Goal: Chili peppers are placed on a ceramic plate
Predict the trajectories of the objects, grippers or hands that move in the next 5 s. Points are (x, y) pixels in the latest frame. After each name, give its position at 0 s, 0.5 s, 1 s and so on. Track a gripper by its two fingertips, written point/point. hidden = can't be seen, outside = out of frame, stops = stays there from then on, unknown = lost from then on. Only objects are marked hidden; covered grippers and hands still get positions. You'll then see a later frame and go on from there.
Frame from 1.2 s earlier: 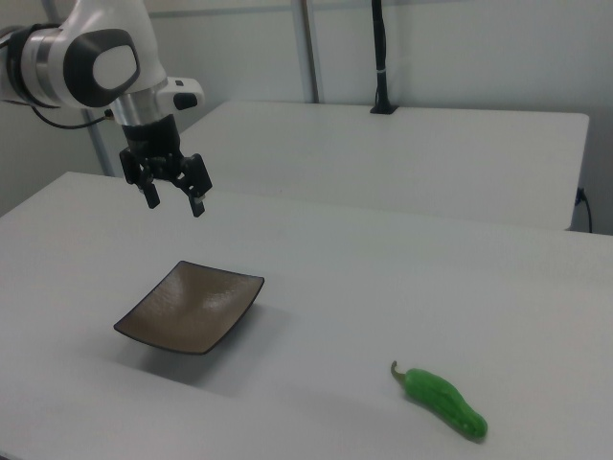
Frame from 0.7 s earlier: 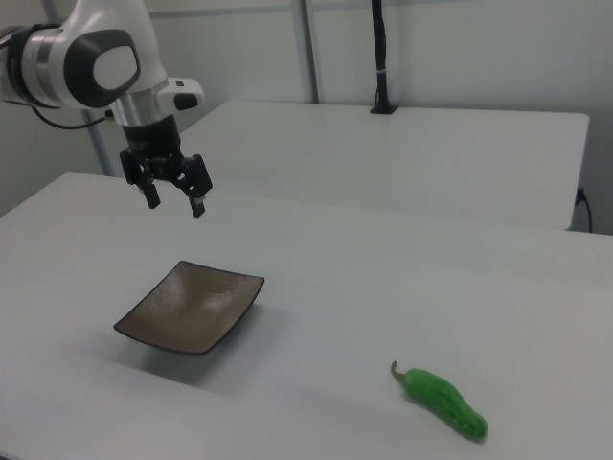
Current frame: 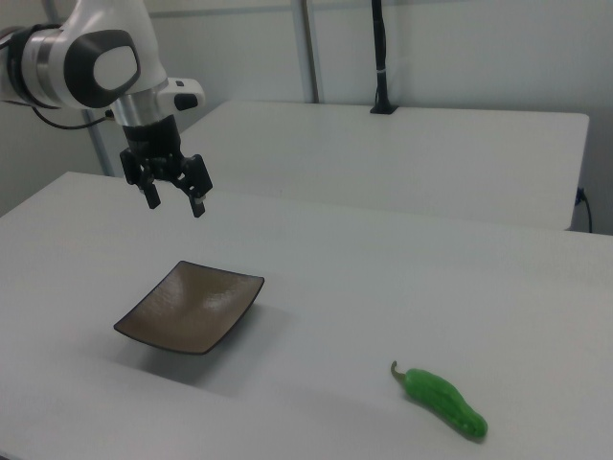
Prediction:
gripper: (199, 214)/(158, 207) (205, 209)/(162, 204) (223, 213)/(174, 216) (265, 222)/(213, 237) (321, 242)/(274, 269) (361, 263)/(317, 293) (396, 293)/(355, 326) (424, 330)/(383, 365) (435, 347)/(397, 383) (443, 376)/(421, 400) (443, 380)/(427, 399)

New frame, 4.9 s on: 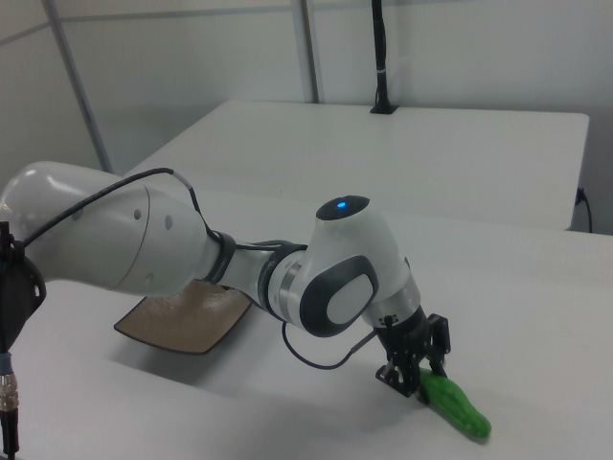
green chili pepper: (451, 401) (440, 383) (388, 351) (315, 312) (271, 301) (241, 304) (211, 306) (200, 307) stops
gripper: (443, 381)/(427, 399) (440, 368)/(424, 387) (399, 333)/(379, 348) (322, 294)/(299, 301) (267, 274)/(245, 278) (224, 267)/(204, 265) (214, 265)/(177, 258) (215, 247)/(177, 238) (207, 227)/(169, 220) (210, 216)/(171, 208) (208, 216)/(167, 207)

